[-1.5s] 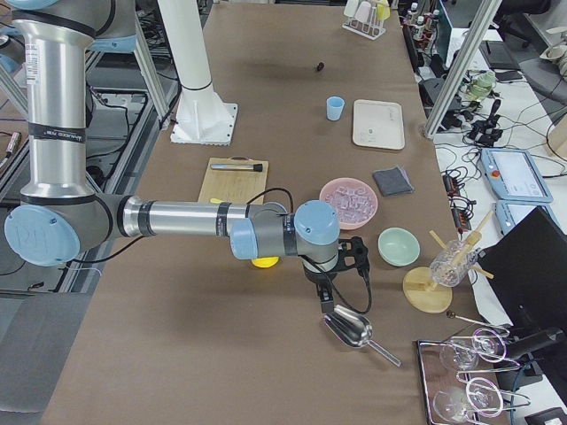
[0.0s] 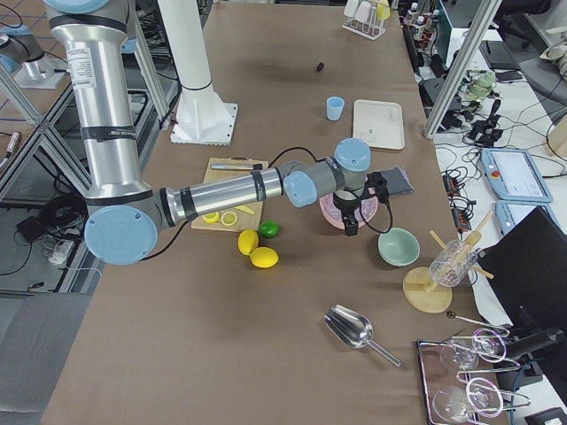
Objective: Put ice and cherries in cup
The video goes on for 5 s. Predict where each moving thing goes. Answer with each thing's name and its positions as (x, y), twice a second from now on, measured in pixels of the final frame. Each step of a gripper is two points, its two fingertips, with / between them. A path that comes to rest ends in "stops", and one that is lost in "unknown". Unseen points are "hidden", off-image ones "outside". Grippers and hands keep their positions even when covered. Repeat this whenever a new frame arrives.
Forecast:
clear ice cube: hidden hidden hidden (347, 209) (347, 209) (347, 209) (350, 187) (351, 158) (340, 126) (332, 101) (331, 95)
robot's right gripper: (340, 209)/(348, 234) (344, 190)/(355, 209) (340, 192)/(352, 210) (339, 197)/(350, 213) (340, 202)/(347, 213) (341, 201)/(347, 209) (348, 188)/(353, 196) (348, 149)/(350, 157) (336, 115)/(336, 121) (336, 96)/(332, 101) (335, 91)/(331, 96)

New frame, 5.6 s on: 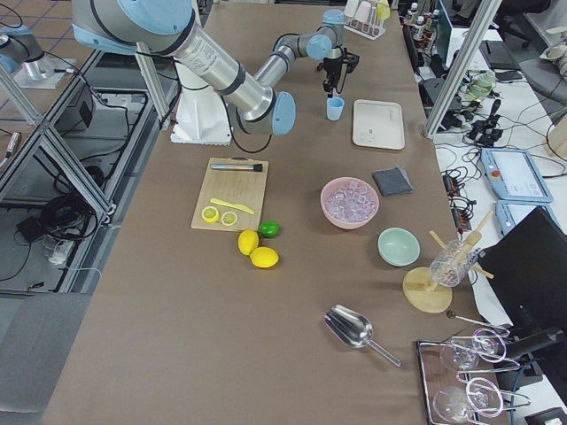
clear ice cube: (338, 212) (338, 212) (338, 212) (338, 212) (338, 212) (338, 212) (338, 212) (338, 212) (338, 212) (337, 210) (343, 194)
robot's right gripper: (334, 92)/(330, 98) (336, 88)/(329, 98) (335, 93)/(329, 106) (333, 132)/(334, 146) (342, 182)/(351, 197) (343, 200)/(353, 213) (338, 205)/(347, 216) (335, 204)/(340, 213) (333, 206)/(337, 213) (334, 207)/(336, 211) (340, 196)/(343, 199)

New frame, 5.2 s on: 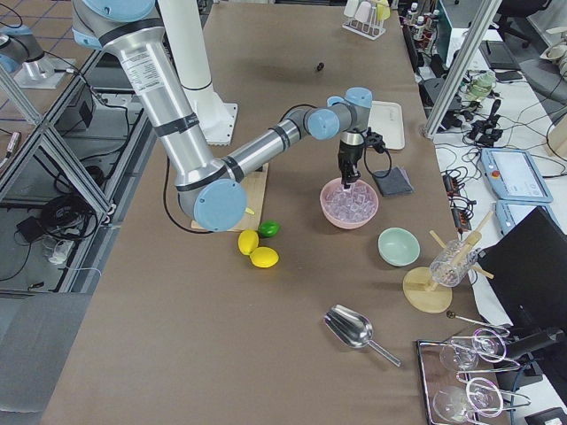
clear ice cube: (346, 188) (343, 145) (339, 102) (337, 97) (335, 100) (333, 102) hidden hidden hidden hidden hidden
robot's left gripper: outside outside outside outside outside outside outside outside/(331, 0) (337, 19)/(337, 27) (327, 51)/(325, 60) (322, 56)/(319, 65)
robot's right gripper: (345, 183)/(347, 186) (344, 131)/(345, 135) (340, 95)/(340, 98) (336, 89)/(335, 92) (336, 89)/(335, 92) (337, 88)/(334, 100) (346, 118)/(346, 133) (360, 153)/(366, 172) (349, 219)/(358, 246) (290, 266)/(294, 298) (273, 278)/(274, 311)

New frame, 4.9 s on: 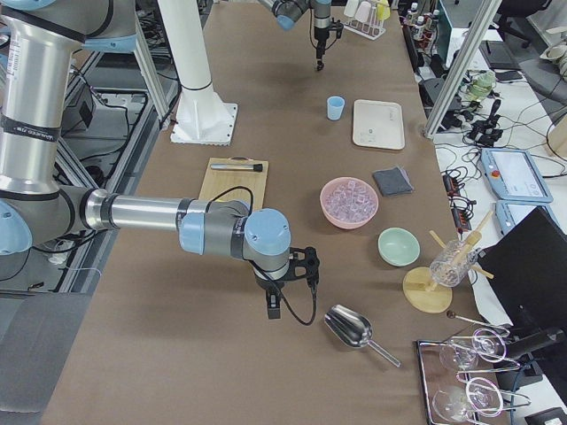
dark cherries: (320, 66) (320, 66) (320, 66) (320, 66) (322, 66) (331, 64) (341, 80) hidden hidden hidden hidden
robot's left gripper: (323, 55)/(320, 65) (323, 61)/(318, 70) (324, 67)/(320, 74) (324, 68)/(322, 71) (326, 65)/(325, 67) (338, 61)/(337, 64) (347, 76)/(347, 78) (341, 91)/(341, 93) (339, 88)/(338, 95) (341, 62)/(341, 71) (343, 23)/(342, 30)

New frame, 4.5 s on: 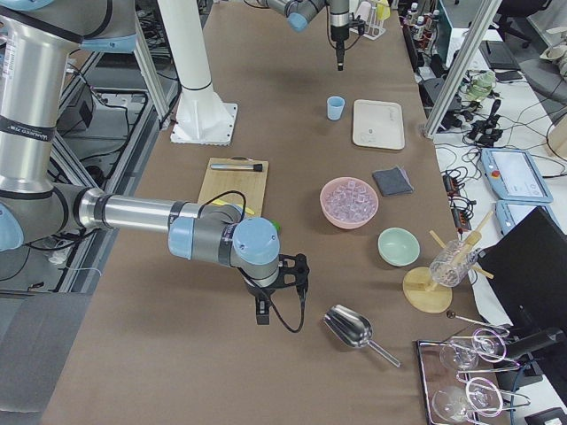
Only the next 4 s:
robot's left gripper: (341, 63)/(341, 71) (343, 23)/(342, 31) outside/(324, 2) outside outside stops
robot's right gripper: (265, 282)/(265, 316) (266, 281)/(267, 314) (269, 279)/(269, 312) (267, 280)/(267, 314) (266, 283)/(266, 316) (269, 280)/(267, 313) (270, 277)/(269, 311) (277, 271)/(278, 305) (279, 270)/(280, 303)

